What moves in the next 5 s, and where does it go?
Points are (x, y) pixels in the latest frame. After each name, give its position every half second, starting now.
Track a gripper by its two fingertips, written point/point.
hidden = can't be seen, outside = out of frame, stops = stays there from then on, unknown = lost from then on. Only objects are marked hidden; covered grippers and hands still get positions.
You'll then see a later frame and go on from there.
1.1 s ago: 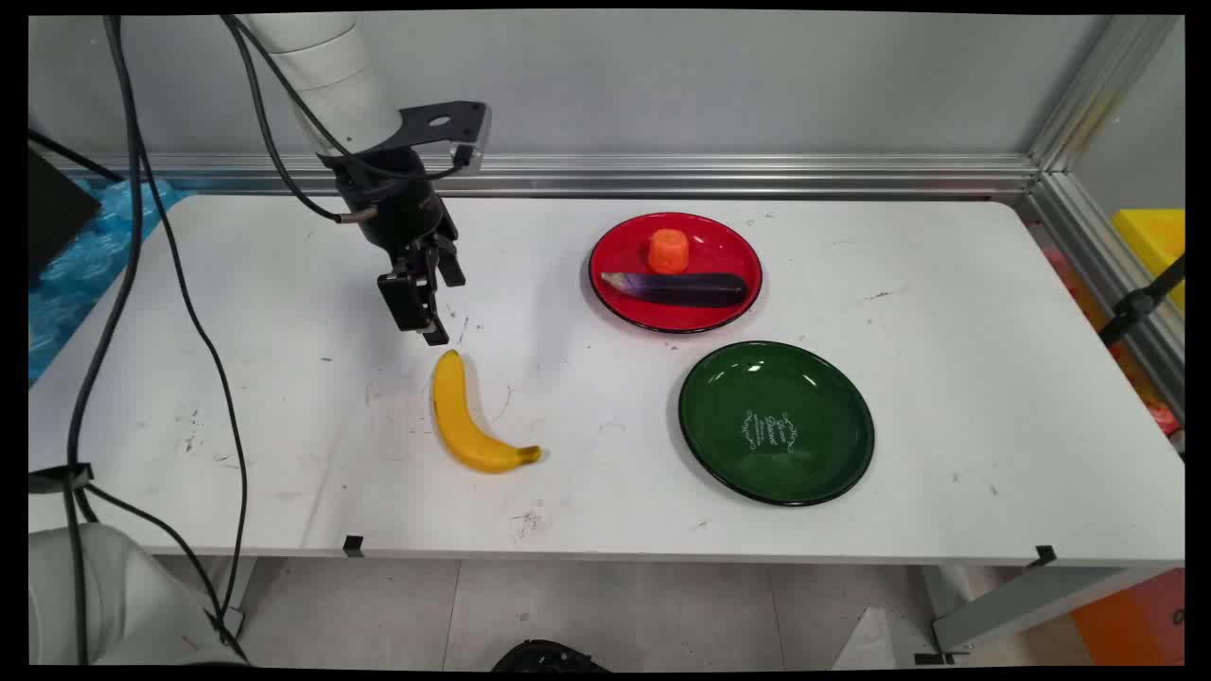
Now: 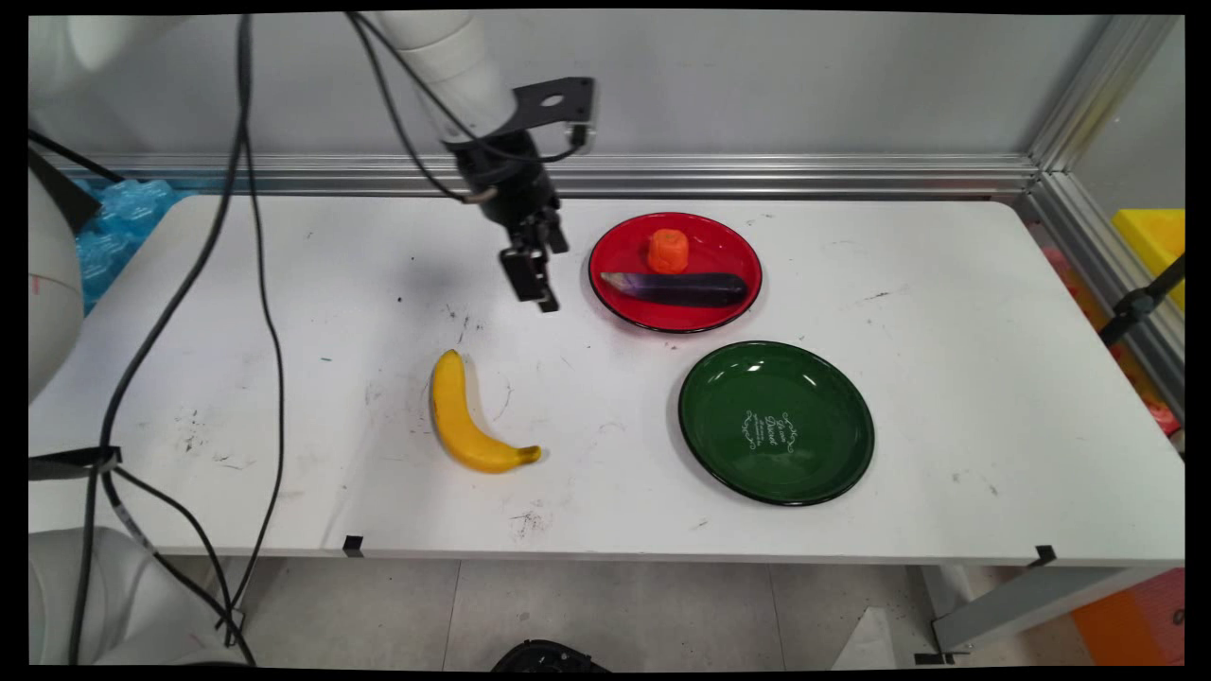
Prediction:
purple eggplant: (677, 288) (677, 288) (677, 288) (677, 288) (677, 288) (677, 289) (650, 303) (621, 317) (593, 333) (573, 358) (574, 366)
black robot gripper: (549, 308)/(560, 250) (611, 294)/(617, 237) (653, 292)/(662, 240) (677, 298)/(682, 257) (696, 305)/(697, 275) (696, 306)/(698, 276) (670, 320)/(674, 290) (643, 335)/(647, 305) (615, 351)/(621, 321) (585, 375)/(592, 346) (586, 384)/(593, 355)

